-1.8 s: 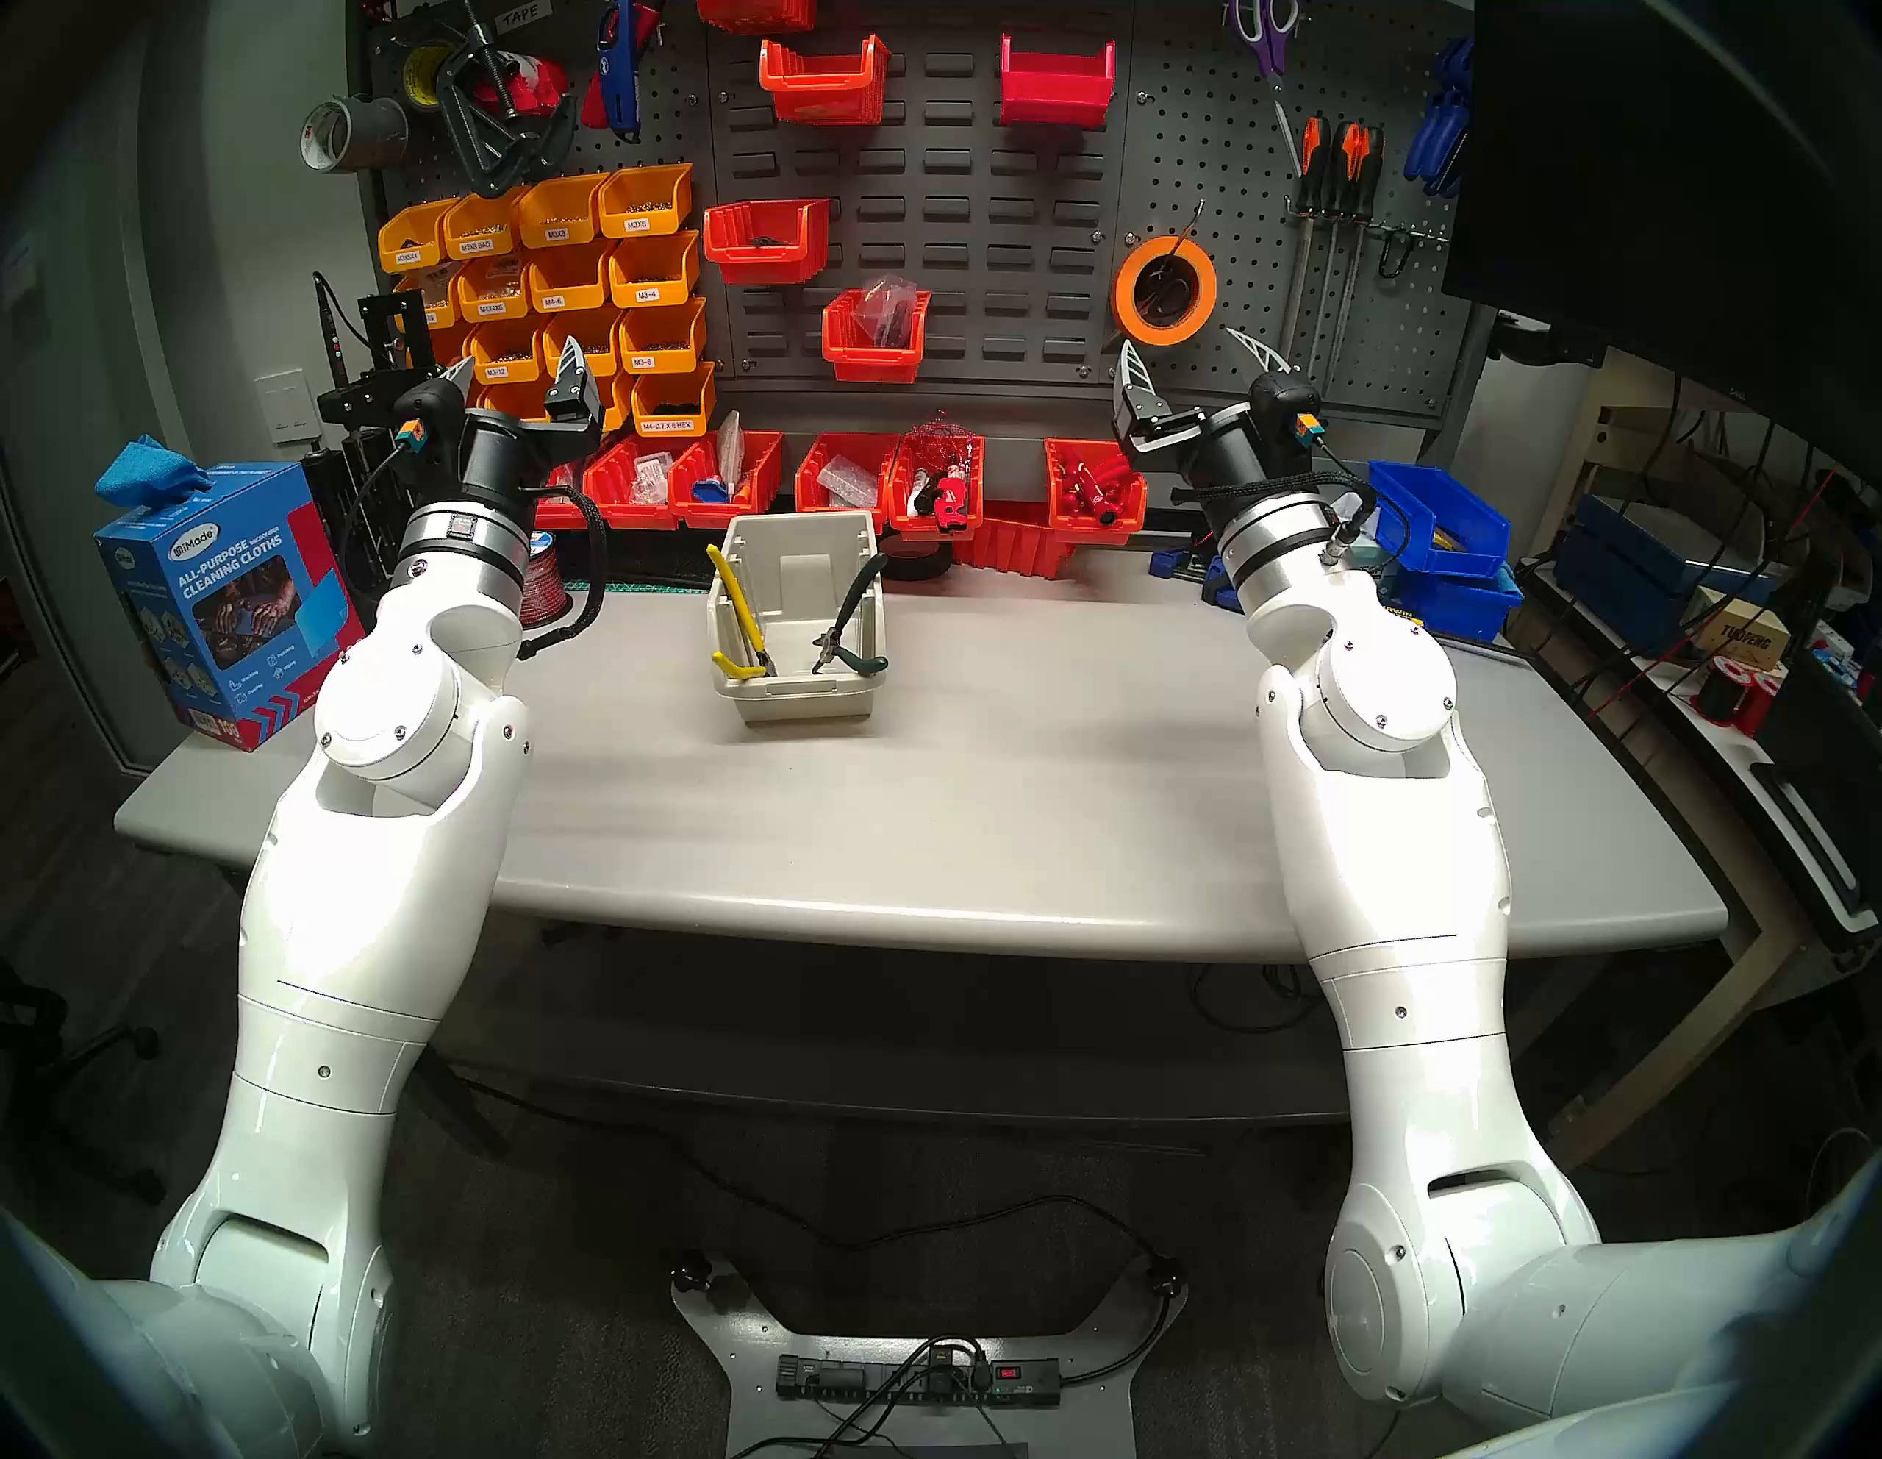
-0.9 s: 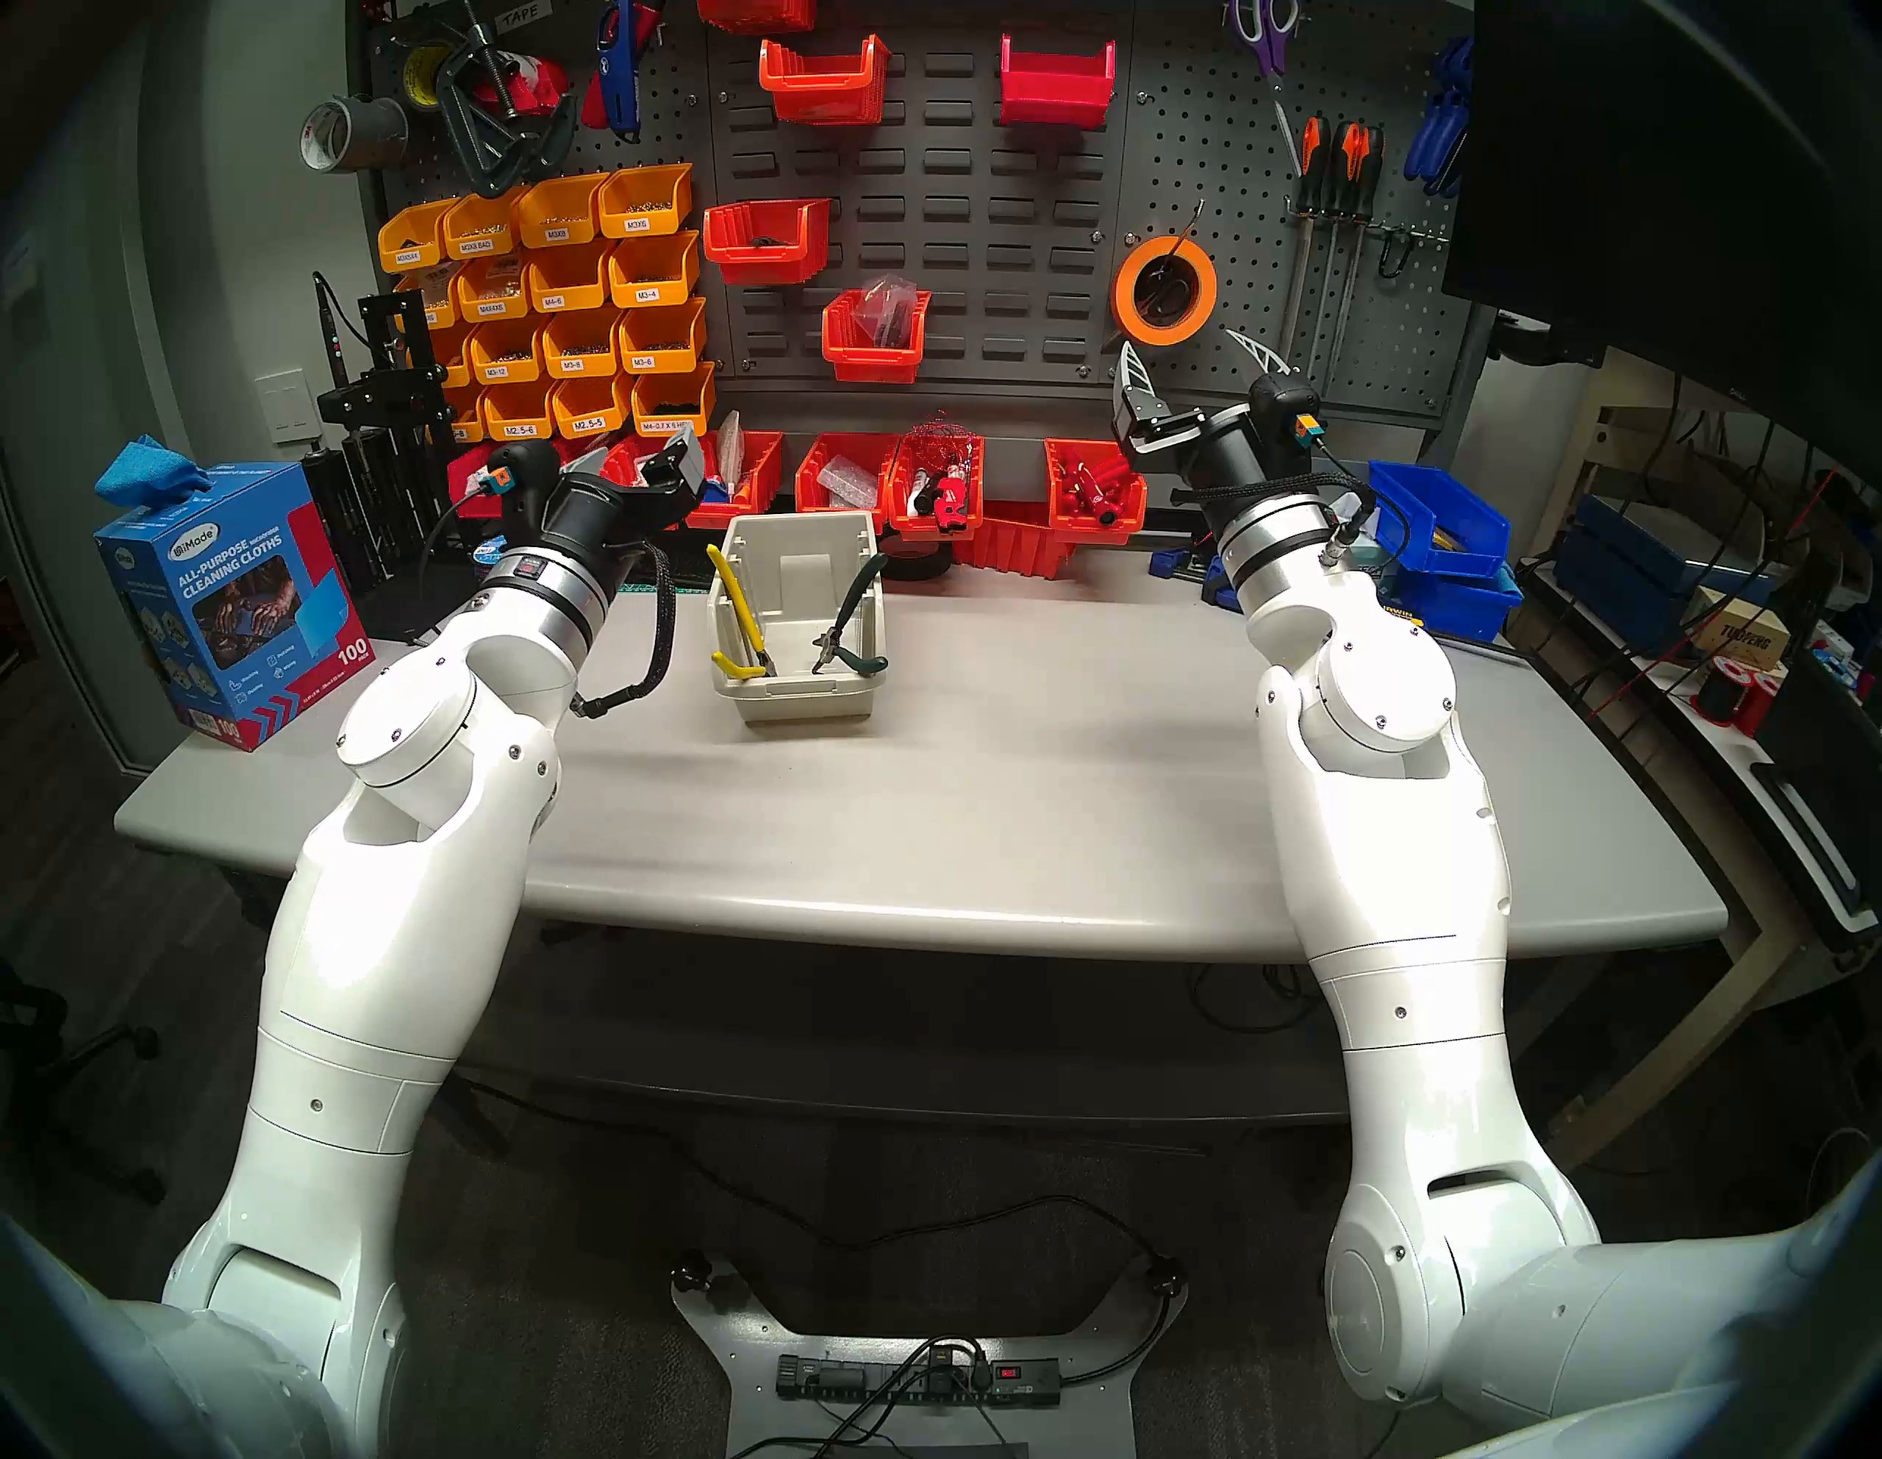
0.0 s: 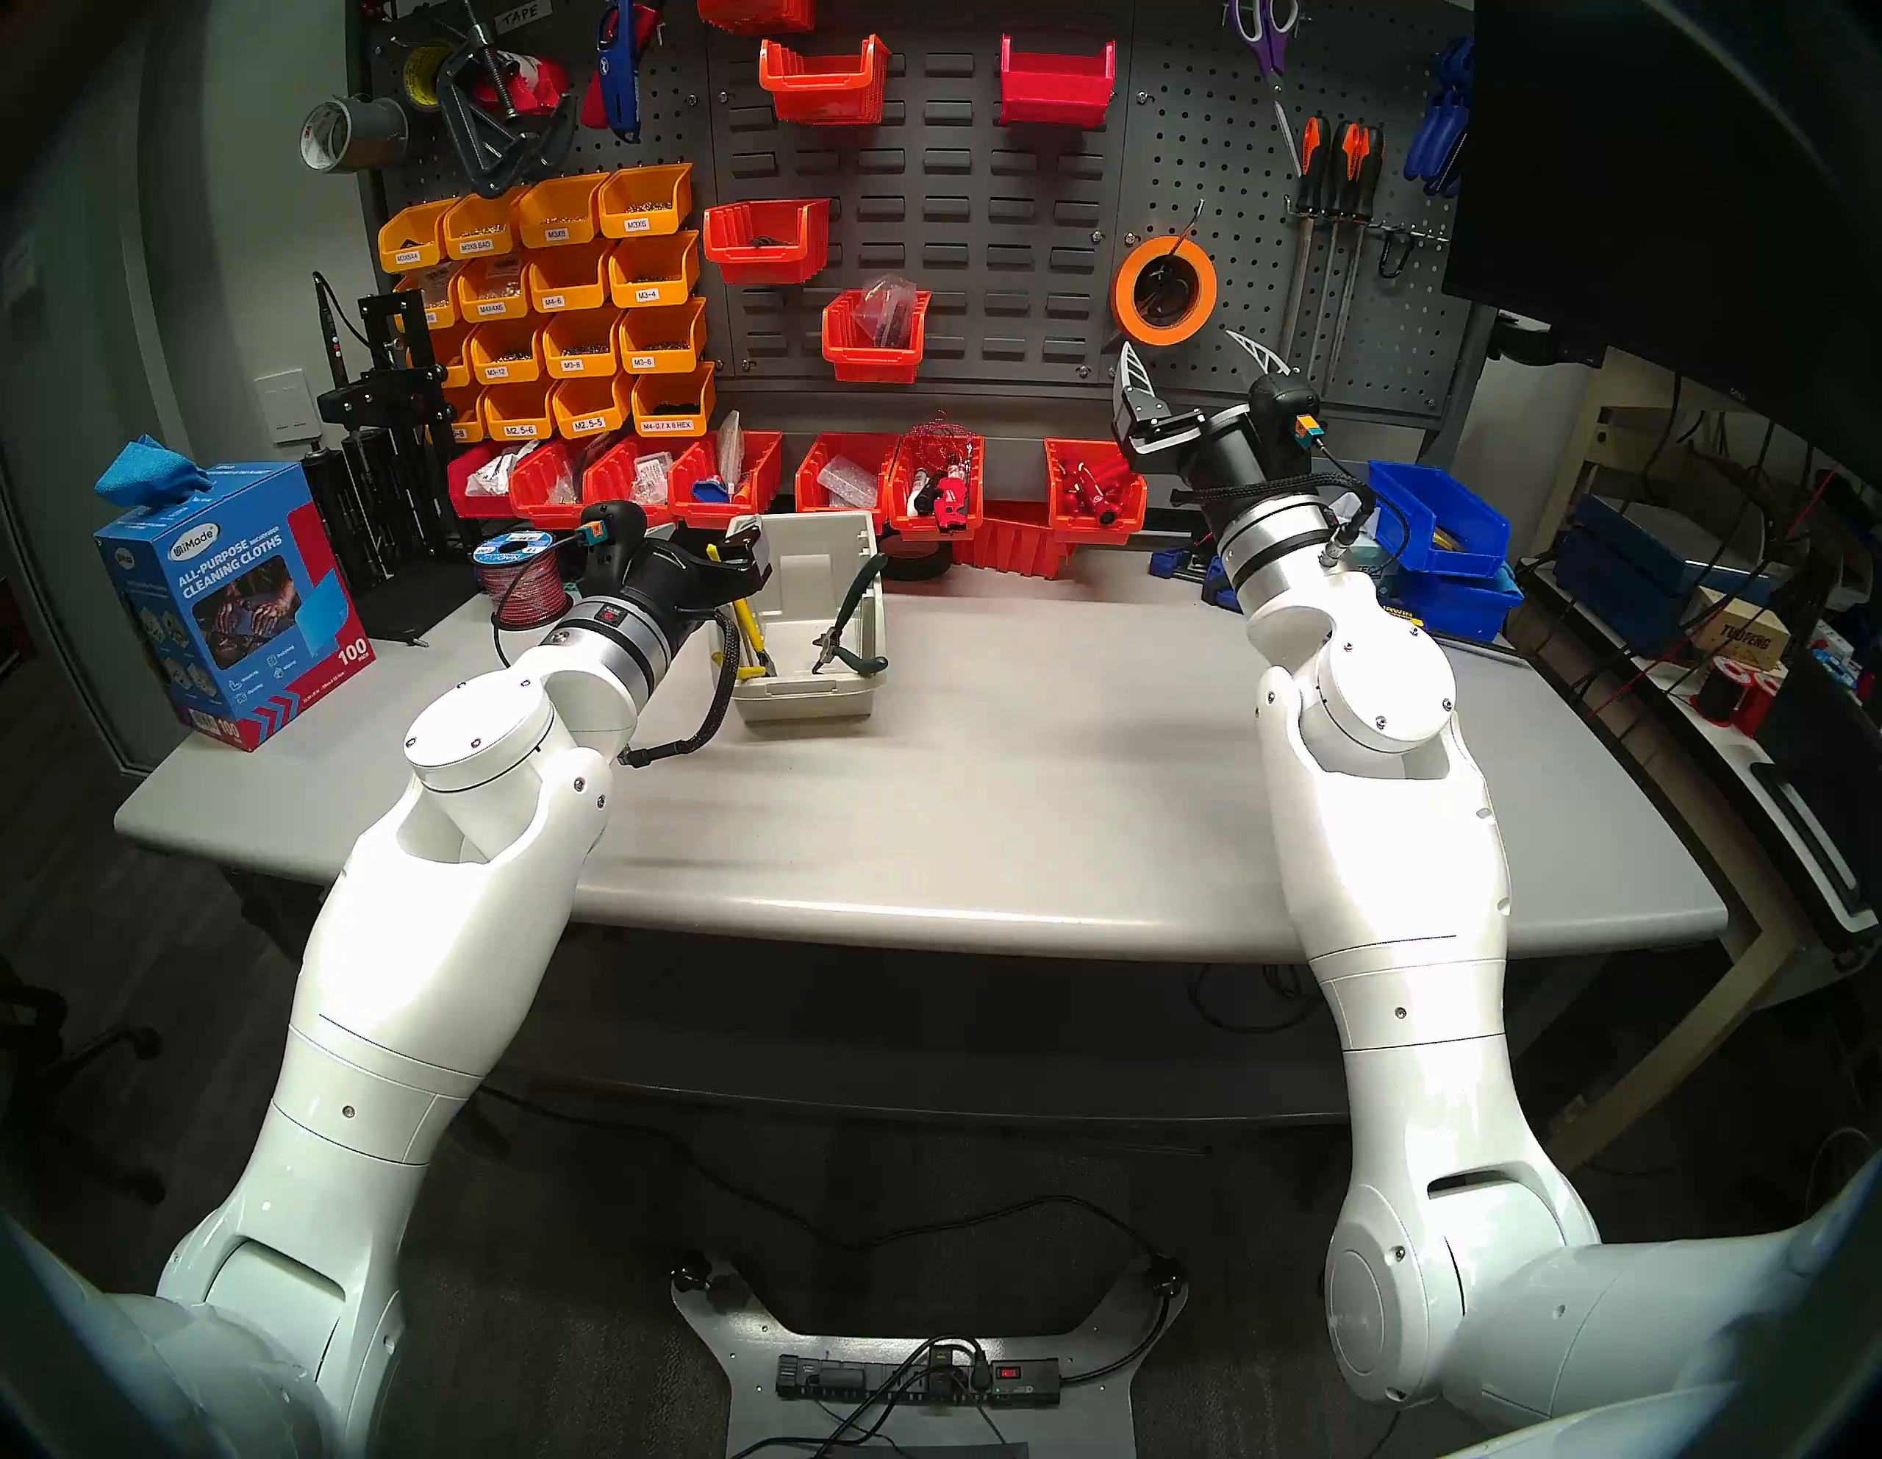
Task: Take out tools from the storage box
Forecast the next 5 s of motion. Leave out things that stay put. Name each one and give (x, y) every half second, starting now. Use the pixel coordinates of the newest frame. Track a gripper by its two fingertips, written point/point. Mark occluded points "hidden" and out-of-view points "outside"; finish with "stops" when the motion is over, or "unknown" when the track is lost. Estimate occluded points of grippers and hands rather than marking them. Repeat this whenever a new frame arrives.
robot's left gripper: (655, 545)/(741, 538) (654, 564)/(737, 552) (679, 558)/(762, 549) (676, 557)/(761, 553) (680, 573)/(762, 566) (688, 565)/(753, 560) (712, 564)/(741, 562) (716, 560)/(753, 558) (717, 560)/(761, 558) (739, 556)/(743, 556) (747, 538)/(750, 538)

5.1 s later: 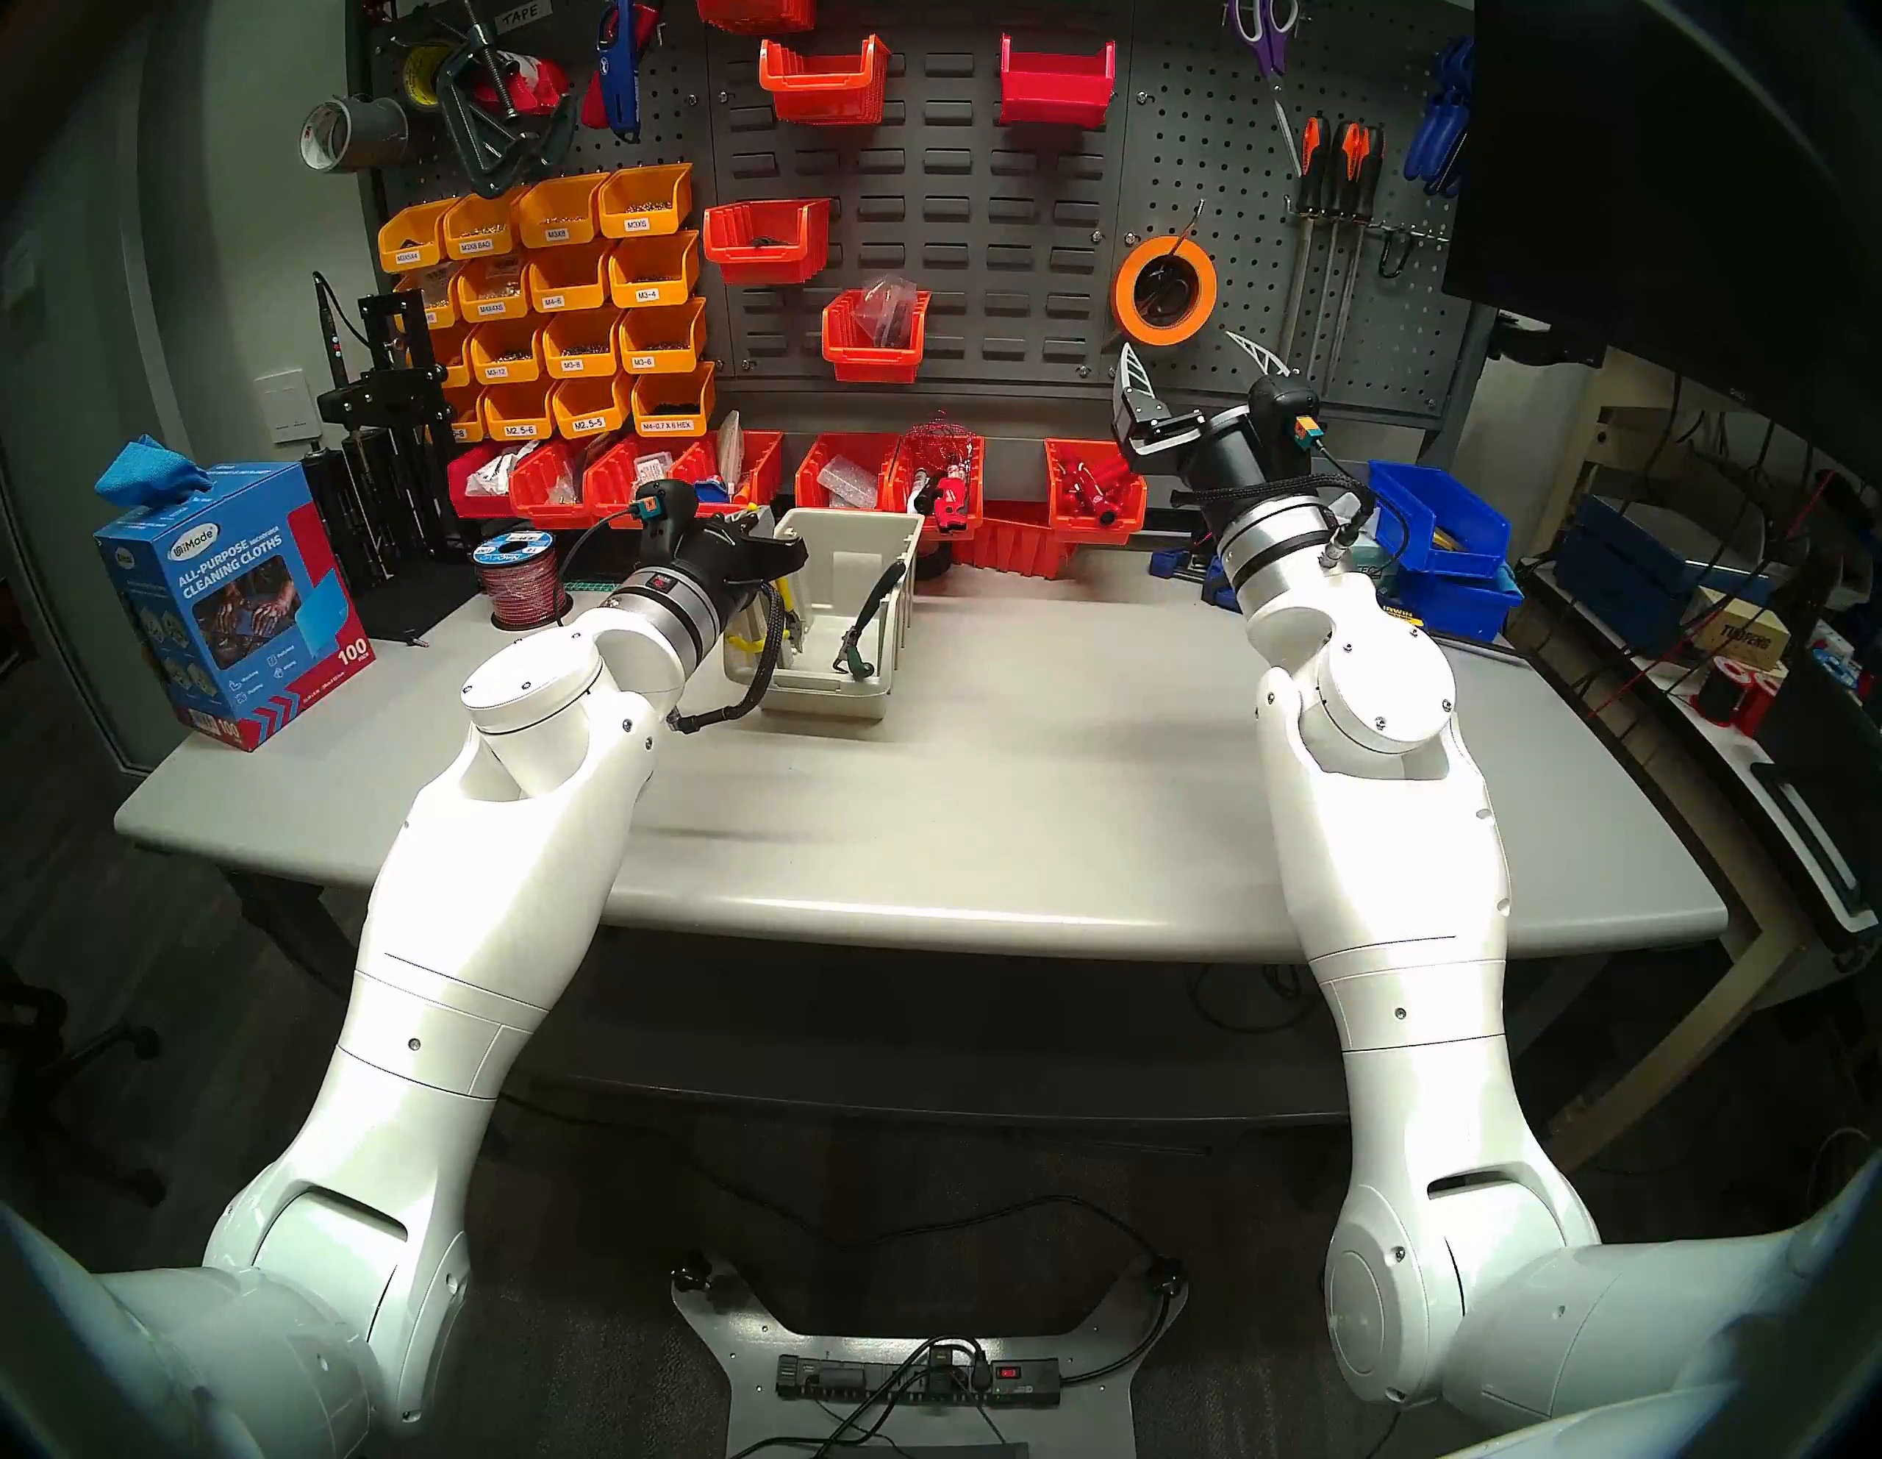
yellow-handled pliers: (762, 612) (679, 562) (596, 513) (598, 587) (619, 637) (612, 687) (604, 707) stops
robot's left gripper: (748, 527)/(751, 527) (695, 428)/(698, 426) (549, 410)/(552, 408) (559, 521)/(562, 519) (584, 569)/(587, 567) (558, 615)/(621, 591) (560, 626)/(635, 605) (614, 556)/(695, 572) (625, 527)/(700, 567) (620, 451)/(700, 497) (670, 386)/(747, 444)

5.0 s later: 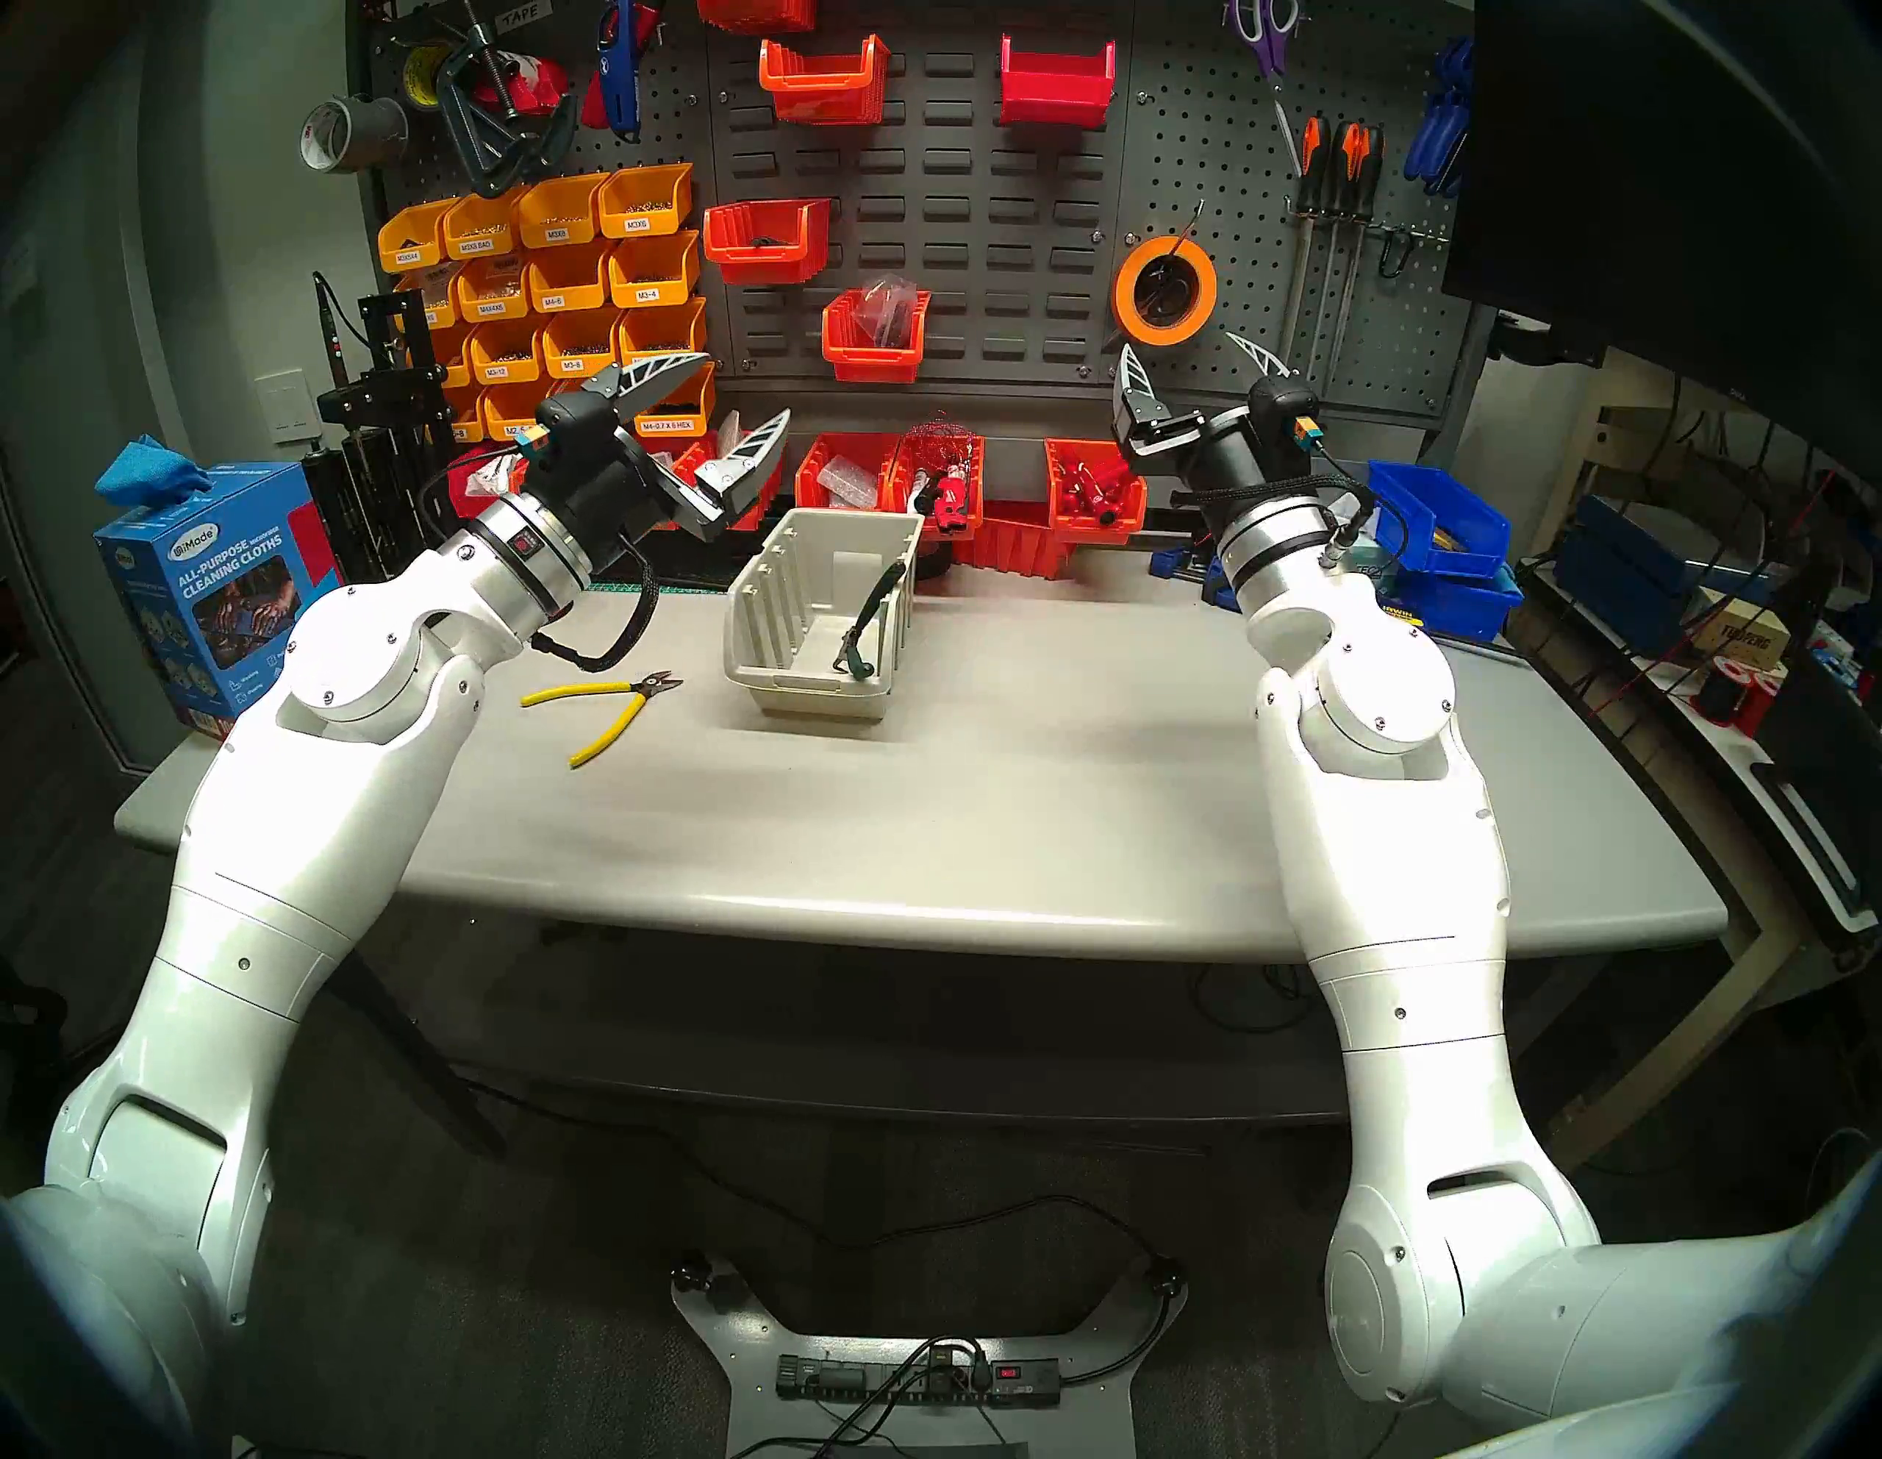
black-handled pliers: (865, 626) (865, 626) (865, 626) (865, 626) (865, 626) (865, 626) (865, 626) (863, 623) (860, 619) (826, 591) (772, 547)
robot's left gripper: (670, 386)/(747, 444) (722, 461)/(778, 543) (759, 549)/(797, 640) (778, 609)/(816, 697) (784, 612)/(830, 691) (781, 630)/(829, 703) (791, 625)/(841, 698) (819, 643)/(839, 671) (829, 655)/(834, 663) (818, 642)/(820, 645) (769, 517)/(772, 520)

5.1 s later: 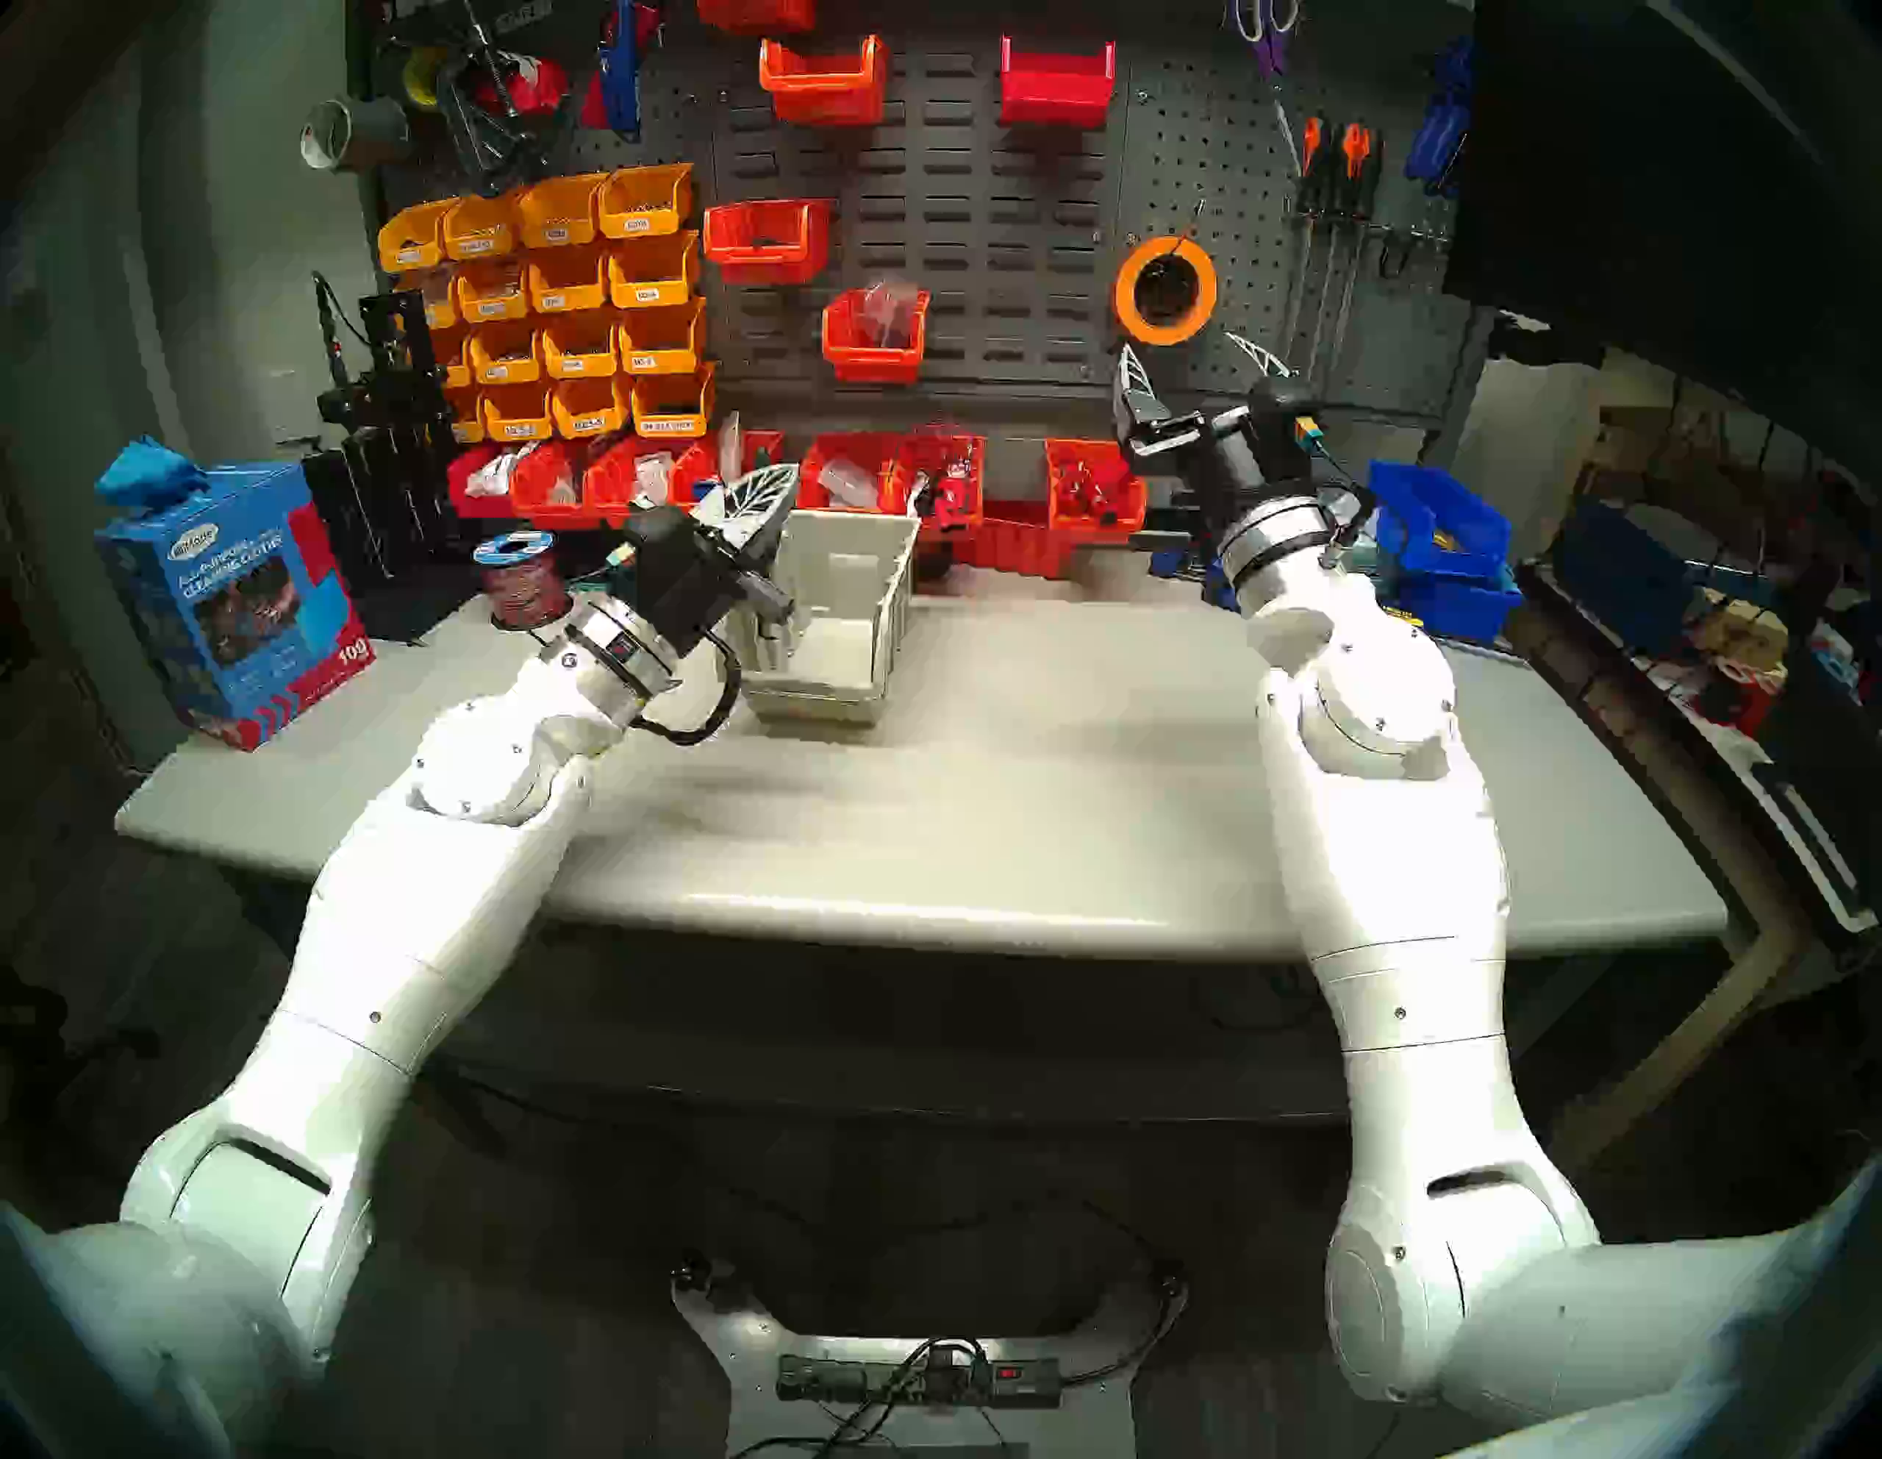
black-handled pliers: (762, 538) (700, 438) (641, 418) (638, 529) (638, 568) (638, 607) (662, 634) (685, 653) stops
robot's left gripper: (762, 498)/(765, 500) (703, 392)/(707, 394) (651, 374)/(654, 375) (643, 491)/(646, 493) (642, 558)/(644, 560) (638, 569)/(642, 572) (608, 605)/(674, 654) (573, 491)/(652, 531) (445, 373)/(541, 395) (430, 376)/(529, 396) (427, 377)/(526, 398)
robot's right gripper: (1247, 376)/(1151, 387) (1247, 376)/(1151, 387) (1247, 376)/(1151, 387) (1247, 376)/(1151, 387) (1247, 376)/(1151, 387) (1247, 376)/(1151, 387) (1247, 376)/(1151, 387) (1246, 377)/(1151, 388) (1247, 377)/(1151, 388) (1238, 376)/(1142, 387) (1008, 402)/(910, 423)

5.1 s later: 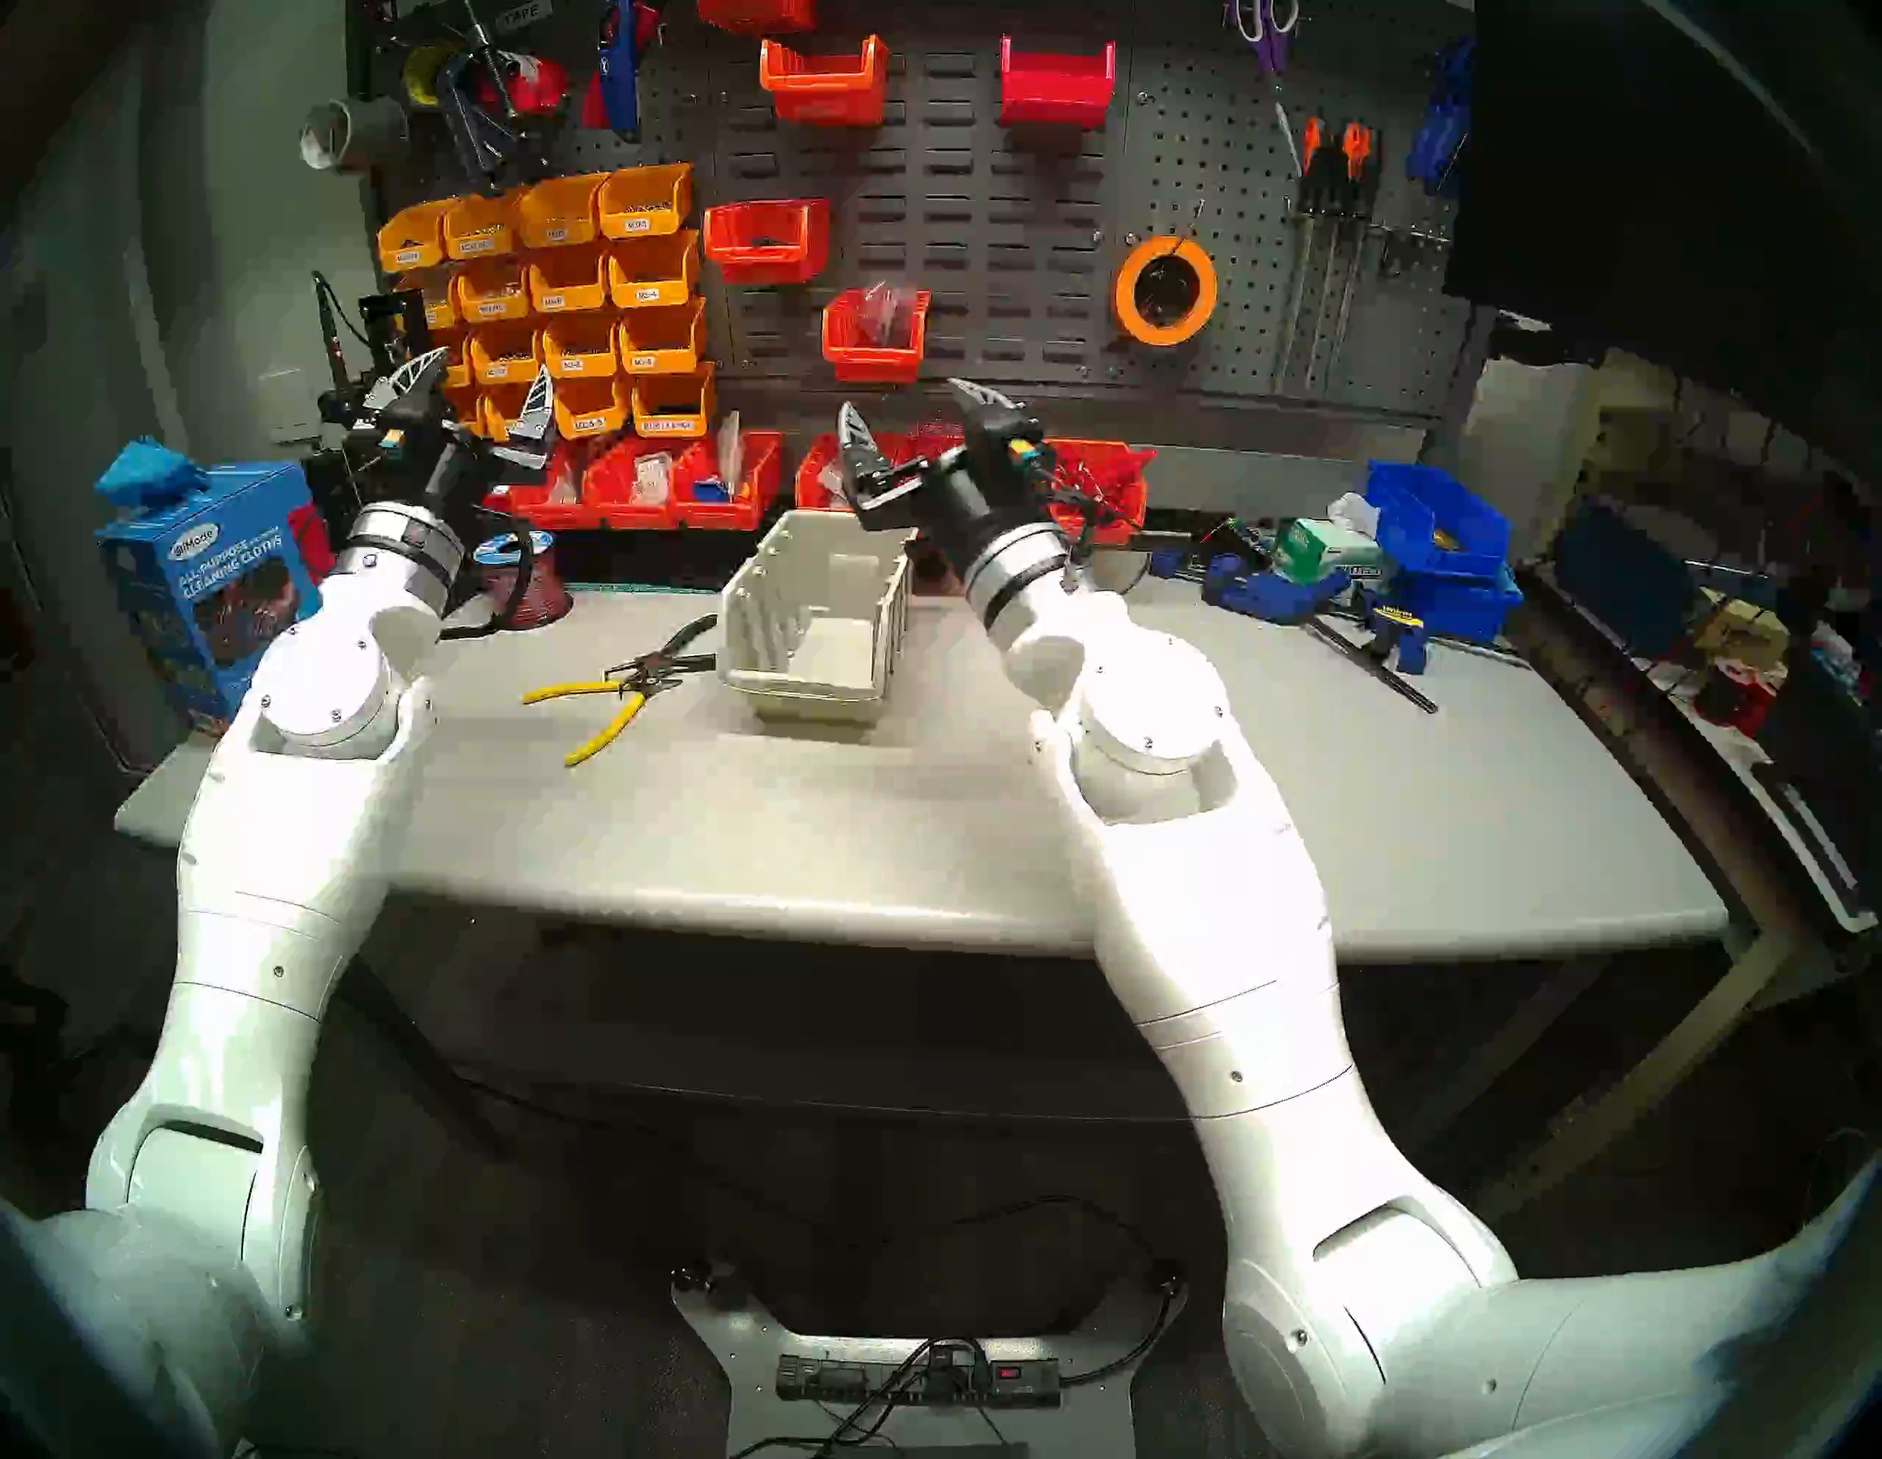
beige storage box: (818, 615) (818, 615) (818, 615) (818, 615) (818, 615) (818, 612) (805, 599) (796, 558) (895, 479) (1085, 443) (1284, 483)
robot's right gripper: (968, 420)/(869, 443) (948, 500)/(847, 524) (941, 545)/(844, 570) (950, 567)/(856, 594) (951, 600)/(861, 626) (935, 630)/(848, 654) (894, 629)/(871, 635) (878, 598)/(874, 599) (972, 521)/(967, 522) (1170, 481)/(1166, 482) (1362, 527)/(1358, 527)

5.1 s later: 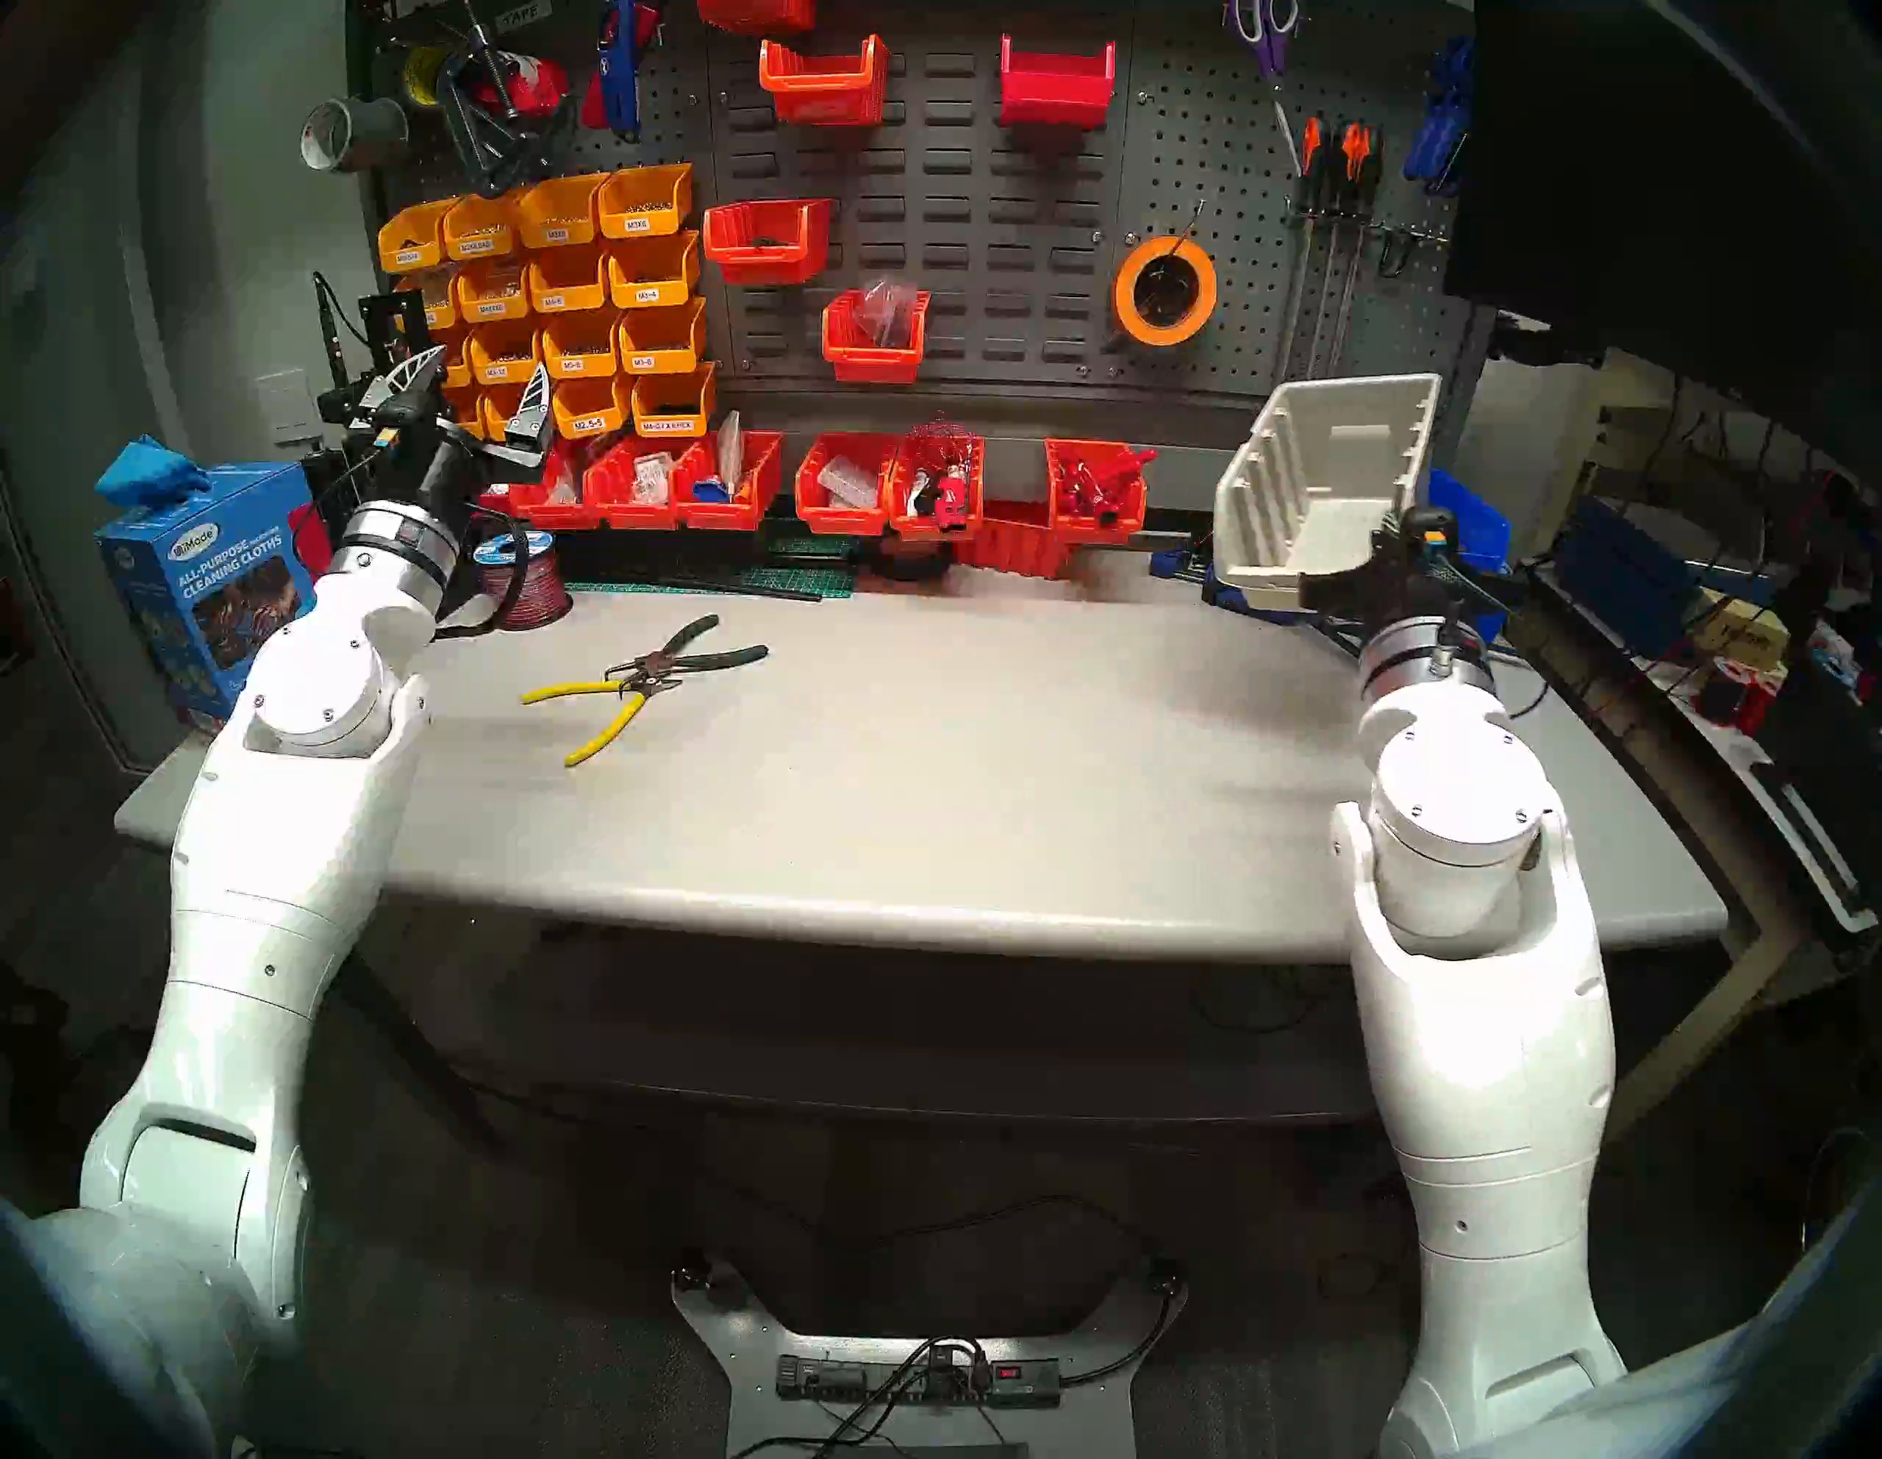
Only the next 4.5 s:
beige storage box: (1323, 494) (1447, 547) (1436, 593) (1429, 637) (1436, 663) stops
robot's right gripper: (1404, 541)/(1399, 541) (1530, 593)/(1526, 593) (1523, 646)/(1519, 645) (1488, 668)/(1478, 666) (1514, 675)/(1423, 658) (1500, 637)/(1396, 621) (1479, 578)/(1372, 571) (1442, 496)/(1333, 498) (1339, 395)/(1230, 409) (1218, 333)/(1110, 356)

